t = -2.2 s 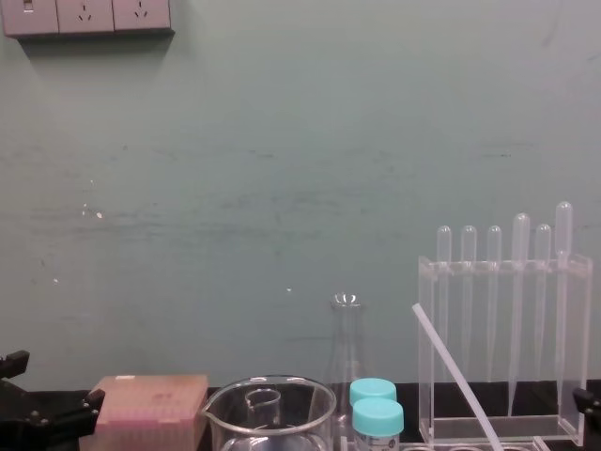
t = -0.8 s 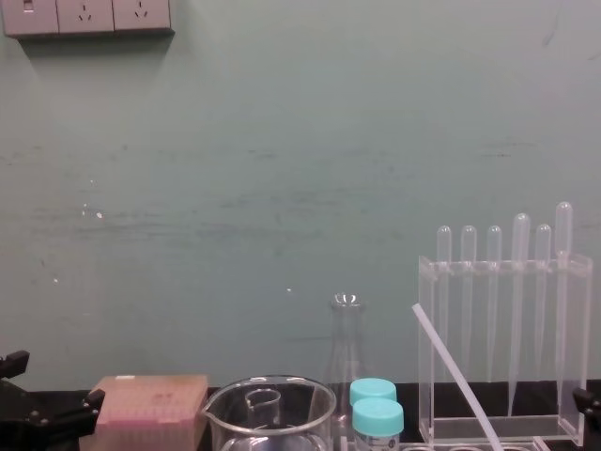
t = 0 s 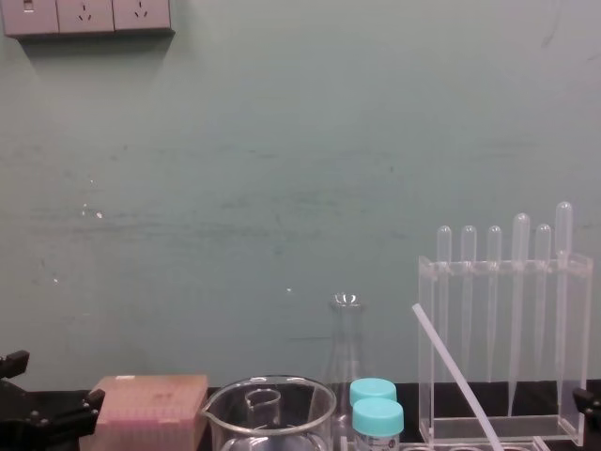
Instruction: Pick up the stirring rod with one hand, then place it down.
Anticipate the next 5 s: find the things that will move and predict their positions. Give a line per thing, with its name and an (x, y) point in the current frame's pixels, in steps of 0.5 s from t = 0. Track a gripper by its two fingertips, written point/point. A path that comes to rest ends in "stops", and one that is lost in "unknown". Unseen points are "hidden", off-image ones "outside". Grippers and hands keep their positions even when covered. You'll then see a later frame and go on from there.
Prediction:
white stirring rod: (477, 413) (477, 413) (477, 413) (477, 413) (477, 413) (477, 413) (479, 413) (481, 413) (483, 397) (485, 322) (488, 246)
right gripper: (578, 398)/(599, 365) (563, 332)/(599, 302) (548, 266)/(599, 239) (458, 289)/(516, 260) (413, 339)/(466, 314) (408, 346)/(459, 321) (416, 341)/(454, 323) (426, 336)/(447, 326) (438, 317)/(446, 311) (454, 237)/(464, 229) (469, 158)/(482, 146)

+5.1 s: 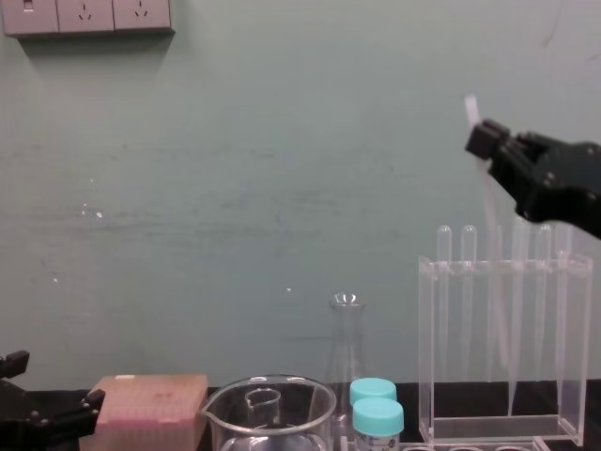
white stirring rod: (488, 231) (501, 257) (511, 277) (510, 275) (510, 275) (510, 275) (510, 275) (510, 275) (504, 292) (498, 312) (489, 335)
right gripper: (472, 142)/(485, 130) (483, 169)/(495, 157) (491, 190)/(503, 179) (489, 188)/(502, 177) (489, 188)/(502, 177) (489, 188)/(502, 177) (489, 188)/(502, 177) (489, 188)/(502, 177) (483, 204)/(495, 193) (474, 224)/(486, 214) (464, 247)/(475, 237)

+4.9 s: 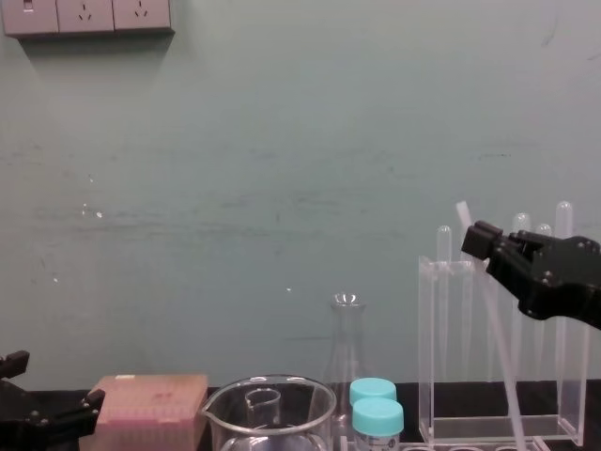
white stirring rod: (492, 329) (476, 357) (474, 390) (473, 397) (473, 403) (476, 413) stops
right gripper: (468, 241)/(479, 231) (449, 271)/(459, 261) (437, 308)/(446, 300) (434, 317)/(444, 307) (425, 319)/(445, 301) (415, 302)/(453, 271) (449, 268)/(503, 228) (509, 273)/(570, 232) (518, 299)/(579, 259) (527, 325)/(587, 285) (529, 329)/(589, 290)

